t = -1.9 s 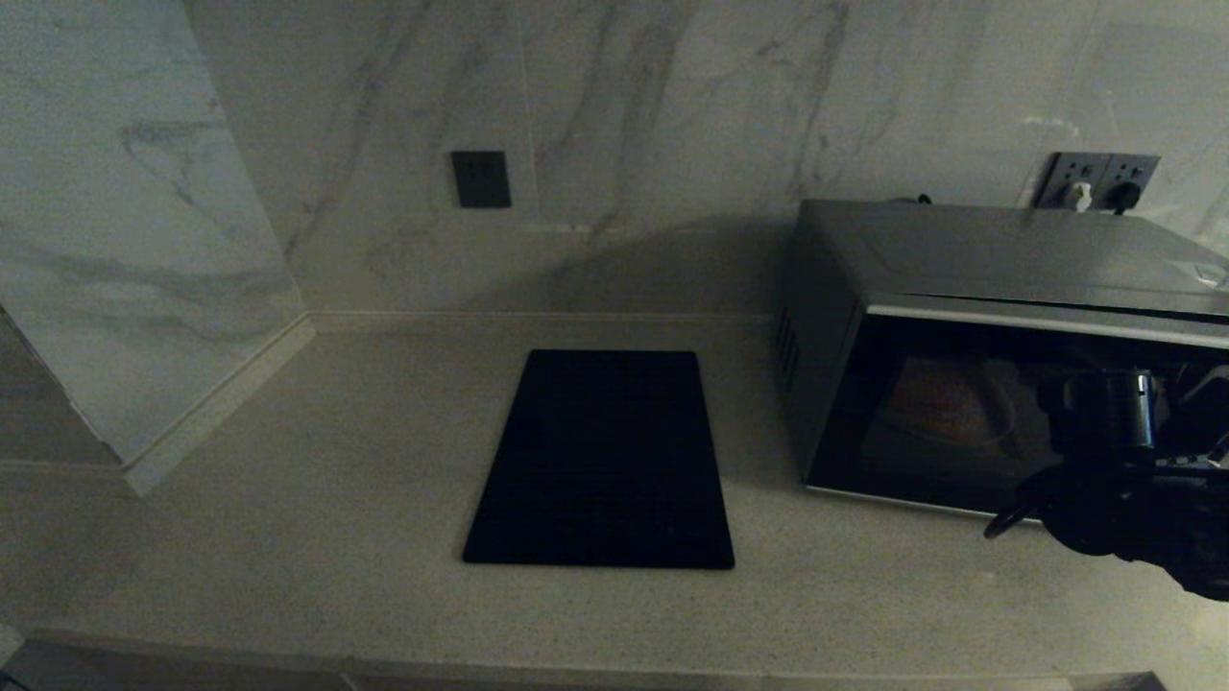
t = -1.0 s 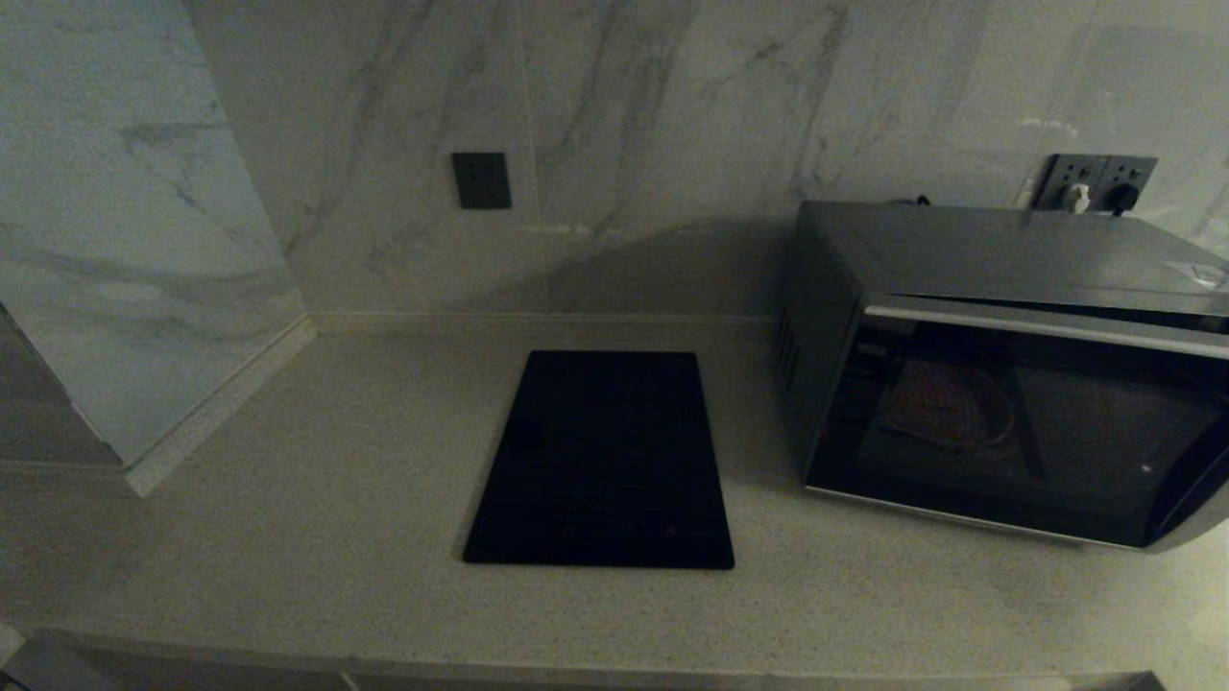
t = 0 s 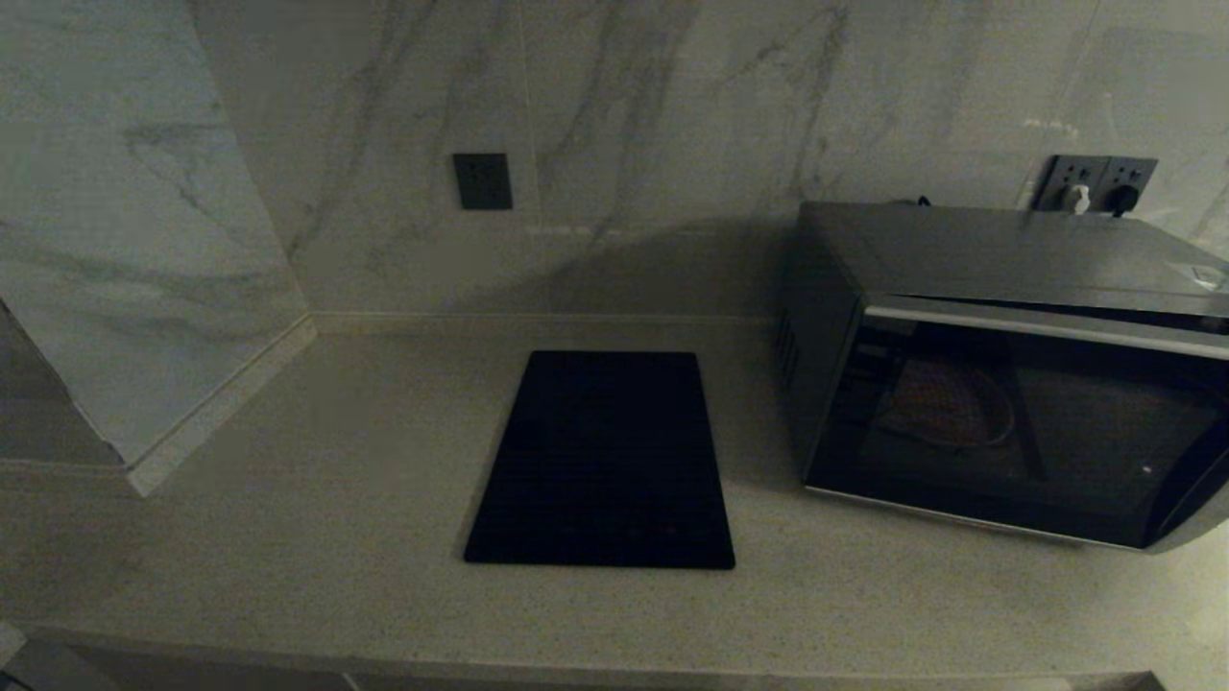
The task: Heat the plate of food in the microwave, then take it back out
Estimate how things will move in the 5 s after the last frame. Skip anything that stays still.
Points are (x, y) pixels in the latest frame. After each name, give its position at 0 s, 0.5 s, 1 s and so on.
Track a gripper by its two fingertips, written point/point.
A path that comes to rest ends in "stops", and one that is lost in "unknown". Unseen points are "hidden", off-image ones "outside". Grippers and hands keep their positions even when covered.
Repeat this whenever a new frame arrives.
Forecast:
microwave door with dark glass: (1024, 422) (1024, 422) (1024, 422) (1024, 422) (1023, 425) (1014, 436) (996, 457) (972, 482) (921, 494) (858, 496) (801, 489)
purple plate of food: (941, 399) (941, 399) (941, 399) (941, 399) (940, 399) (927, 394) (908, 380) stops
robot's right gripper: outside outside outside outside outside outside outside outside outside outside (1207, 457)/(1209, 459)

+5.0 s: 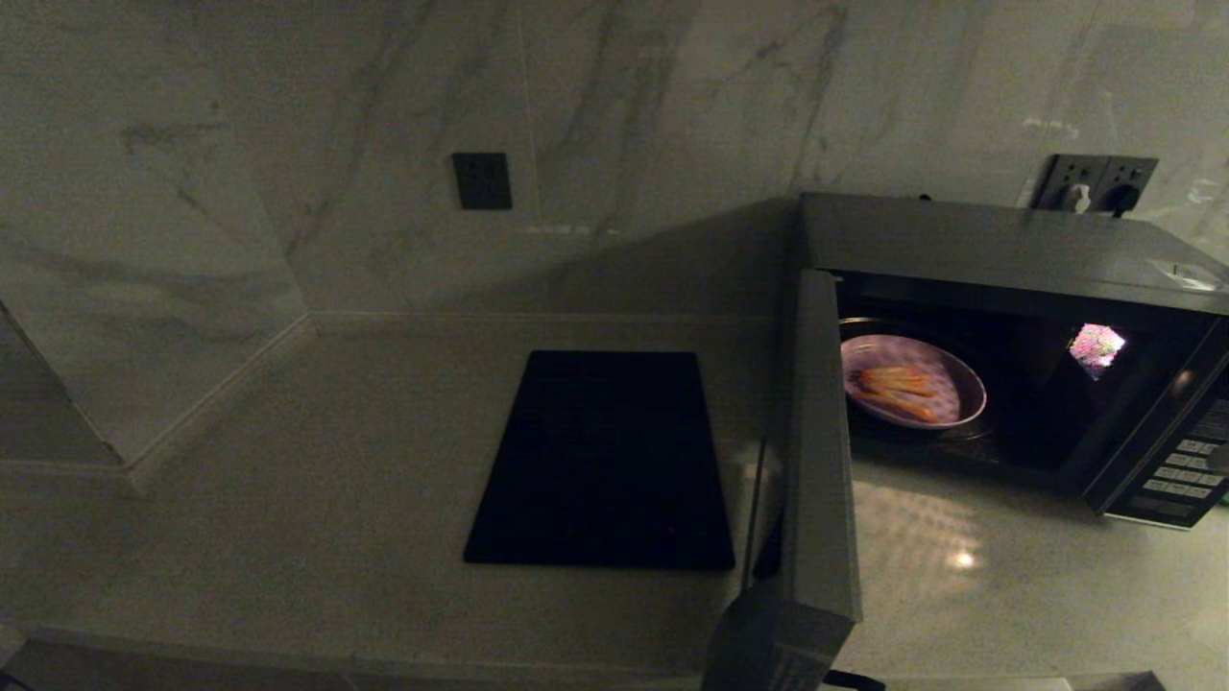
microwave door with dark glass: (801, 489) (777, 483) stops
robot's right gripper: (1207, 457)/(1209, 459) (1121, 447)/(1123, 448) (1018, 378)/(1068, 414) (985, 357)/(1038, 416) (959, 390)/(1013, 452) (946, 388)/(989, 455) (941, 403)/(982, 469) (930, 392)/(966, 458) (928, 380)/(963, 444) (940, 384)/(977, 450) (927, 385)/(963, 451)

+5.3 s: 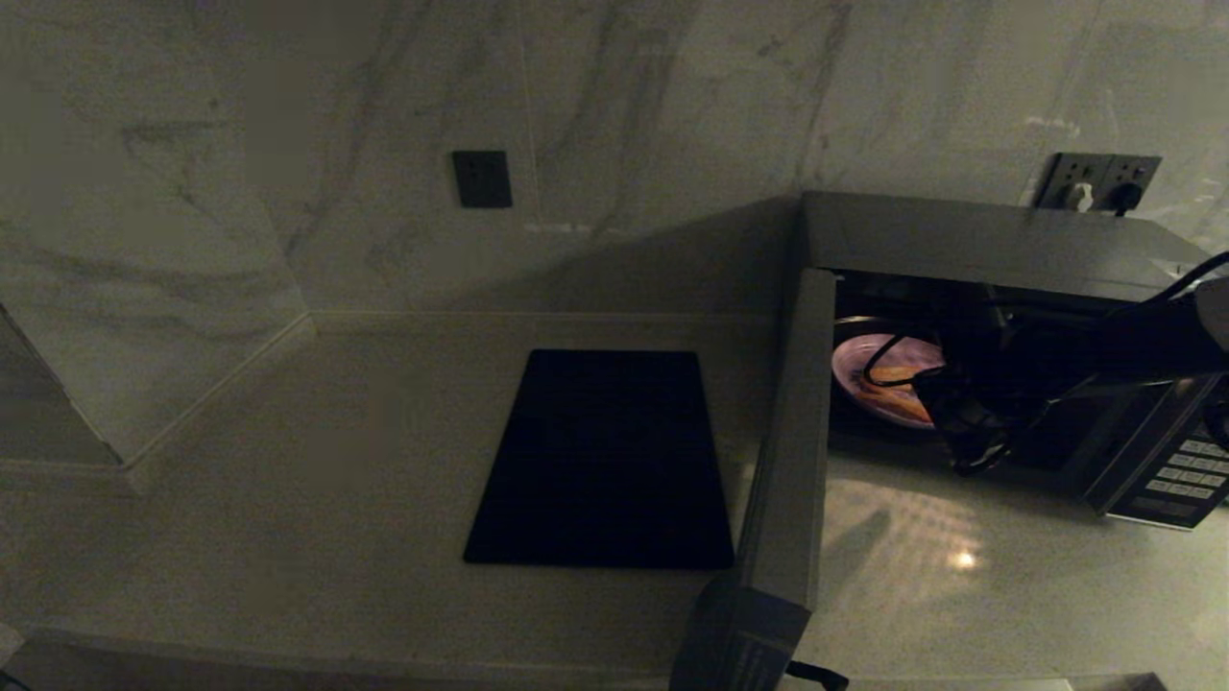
robot's right gripper: (921, 388)/(957, 453) (917, 399)/(954, 463) (916, 408)/(954, 471) (919, 423)/(958, 487) (931, 431)/(974, 497) (941, 434)/(986, 501) (944, 413)/(991, 478) (946, 409)/(992, 474) (946, 418)/(991, 485) (937, 411)/(978, 479) (940, 421)/(981, 489)

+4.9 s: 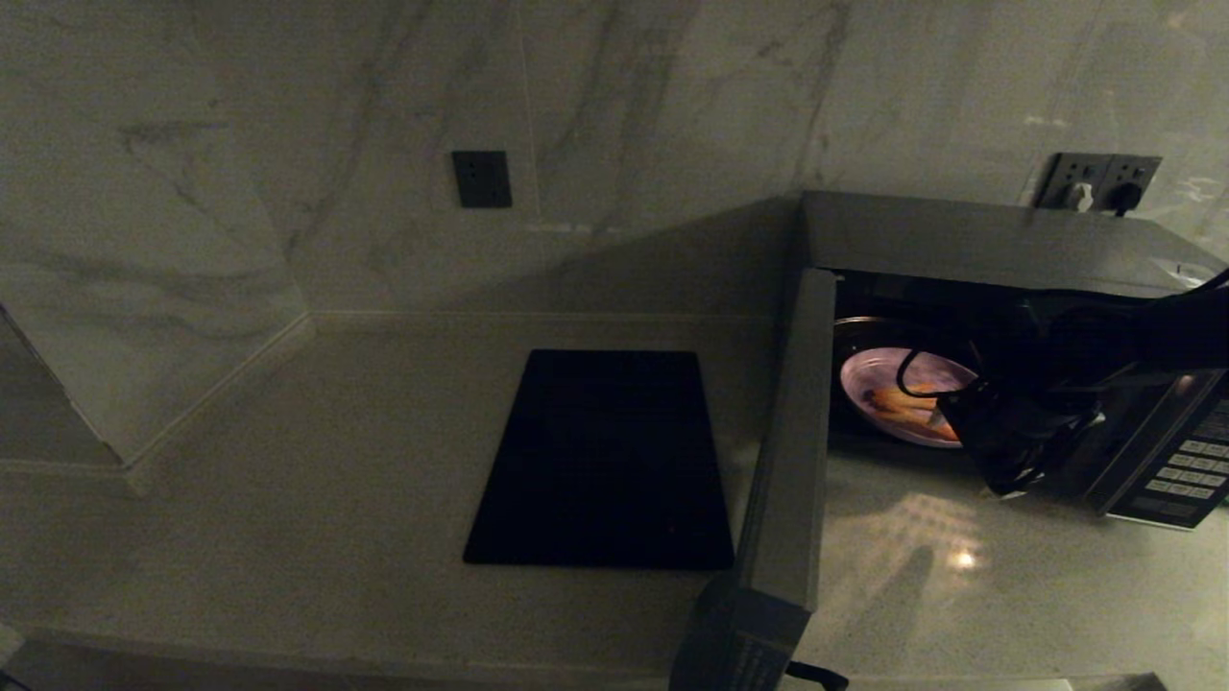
purple plate of food: (916, 397) (916, 397) (912, 400) (910, 402) (918, 409) (929, 421) (970, 456) (1020, 491) (1137, 536) (1216, 576) (1227, 598)
robot's right gripper: (939, 419)/(979, 487) (941, 426)/(976, 485) (956, 445)/(959, 450) (959, 444)/(960, 446) (969, 442)/(970, 445) (988, 463)/(990, 465) (1030, 506)/(1032, 509) (1102, 549)/(1104, 552) (1207, 601)/(1209, 605) outside outside

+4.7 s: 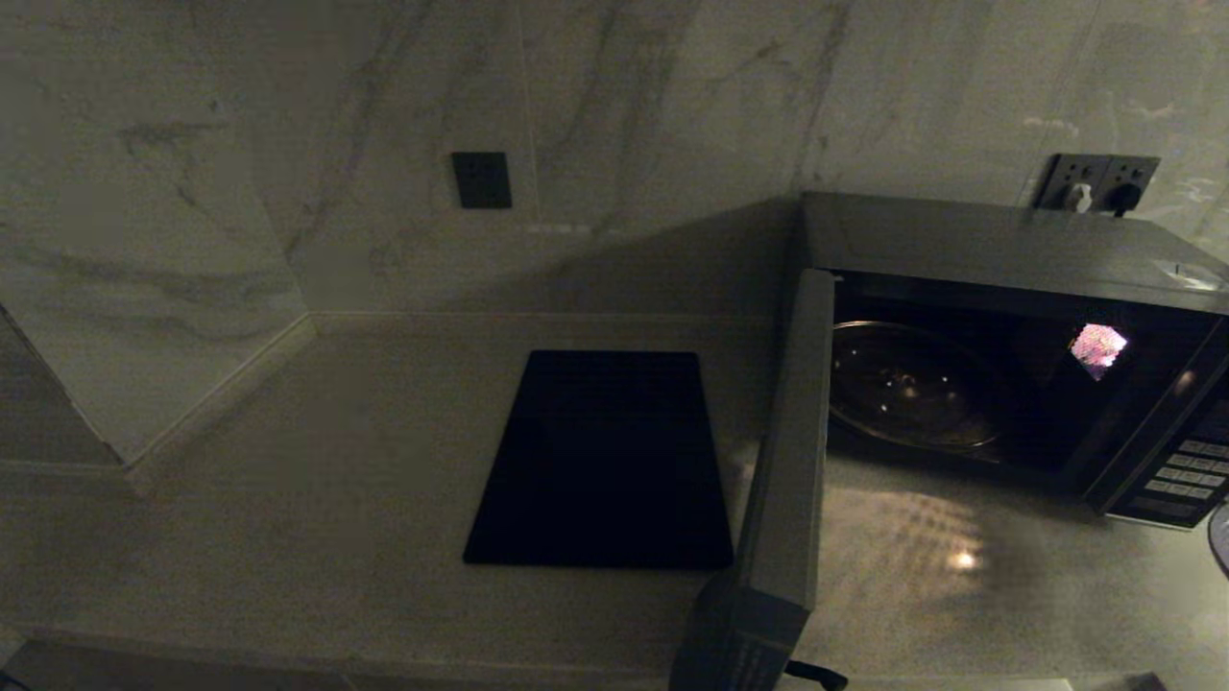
purple plate of food: (1227, 591) (1227, 604) (1227, 618) hidden hidden hidden hidden hidden hidden hidden hidden
robot's right gripper: outside outside outside outside outside outside outside outside outside outside (1136, 266)/(1139, 268)

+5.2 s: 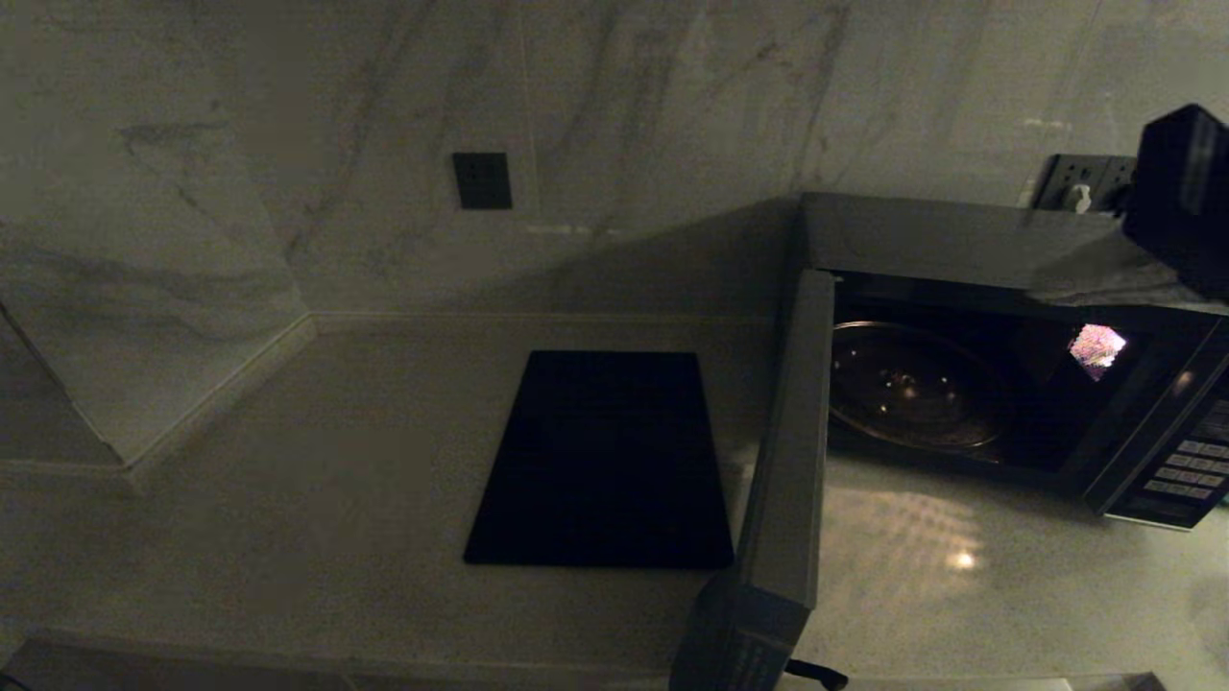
microwave door with dark glass: (776, 484) (776, 484) (776, 484) (805, 487) (868, 494) (931, 467) (995, 417) (990, 405) (988, 402) stops
robot's right gripper: (1027, 277)/(1030, 279) (858, 331)/(861, 333) (775, 370)/(778, 371) (759, 410)/(763, 411) (816, 443)/(820, 443) (898, 430)/(902, 432) (994, 387)/(997, 389) (1071, 341)/(1073, 343) (1101, 343)/(1104, 344) (1096, 333)/(1098, 334) (1108, 325)/(1110, 327)

